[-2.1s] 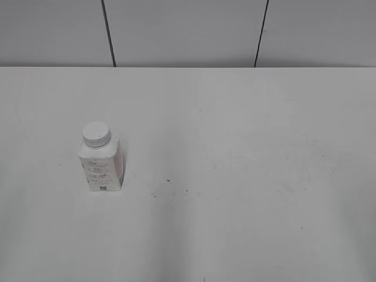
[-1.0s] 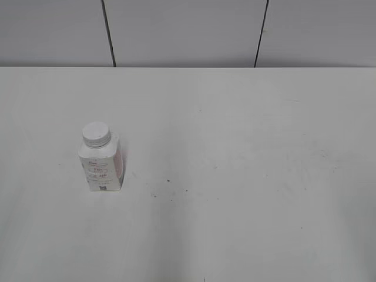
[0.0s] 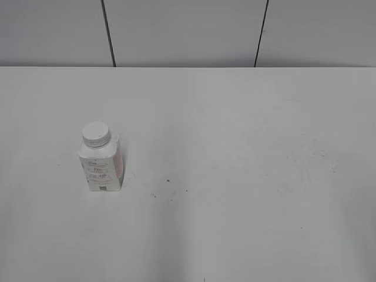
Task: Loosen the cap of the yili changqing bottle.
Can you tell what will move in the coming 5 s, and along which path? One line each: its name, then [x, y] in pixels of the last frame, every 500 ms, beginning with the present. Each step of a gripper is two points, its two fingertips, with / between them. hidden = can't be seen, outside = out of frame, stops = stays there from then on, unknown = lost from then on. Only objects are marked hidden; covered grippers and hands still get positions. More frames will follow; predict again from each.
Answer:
robot's left gripper: outside outside outside outside outside outside/[9, 135] [18, 119]/[33, 130] [40, 135]/[45, 151] [55, 141]/[57, 157] [90, 152]/[89, 170] [104, 154]/[103, 171]

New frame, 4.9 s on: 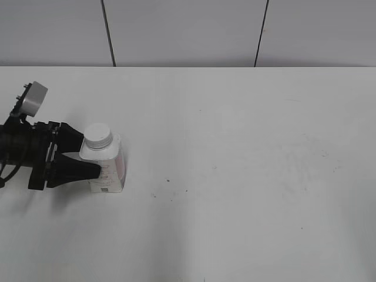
white yogurt bottle: [103, 163] [112, 164] [141, 167] [187, 156] [198, 156] [196, 160] stops
white bottle cap: [98, 135] [106, 132] [138, 136] [185, 125] [198, 127] [198, 132] [197, 134] stops
robot's left gripper: [102, 152]/[101, 170] [107, 159]/[106, 171] [136, 166]/[134, 179] [185, 147]/[186, 162] [190, 149]/[192, 163] [190, 152]/[192, 167] [190, 154]/[192, 168] stops
robot's right gripper: outside outside outside outside outside outside outside outside [373, 131]/outside [337, 86]/[370, 88] [234, 93]/[264, 89]

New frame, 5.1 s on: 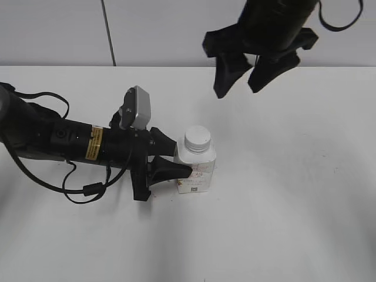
white bottle cap: [197, 137] [197, 137] [197, 137] [197, 137] [198, 137] [197, 137] [196, 123] [194, 100] [222, 80] [274, 67] [327, 77]
robot's right gripper: [220, 95]/[250, 90] [188, 120]/[219, 117] [182, 128]/[213, 126] [181, 142]/[210, 139] [184, 141]/[207, 139] [192, 147]/[200, 133] [192, 134]/[189, 117] [192, 111]/[197, 94] [200, 88]/[221, 83] [269, 67]/[291, 65] [321, 82]/[343, 79]

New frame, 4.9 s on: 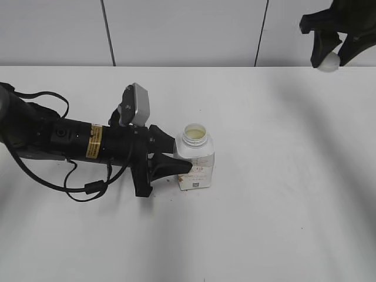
white yogurt bottle: [194, 159] [194, 154] [192, 152] stops
white bottle cap: [328, 62] [325, 127] [313, 147] [309, 149] stops
robot's left gripper: [189, 153]/[192, 167] [189, 148]/[193, 161] [187, 147]/[190, 159] [186, 143]/[190, 155] [185, 141]/[193, 164] [153, 134]/[157, 159] [77, 66]/[97, 86] outside/[7, 81] outside outside outside
robot's right gripper: [315, 66]/[337, 64] [315, 131]/[336, 129] [304, 150]/[324, 148] [299, 150]/[325, 147] [300, 156]/[329, 153] [307, 135]/[338, 130] [312, 103]/[343, 98] [318, 69]/[351, 63] [331, 61]/[366, 55] [348, 43]/outside outside

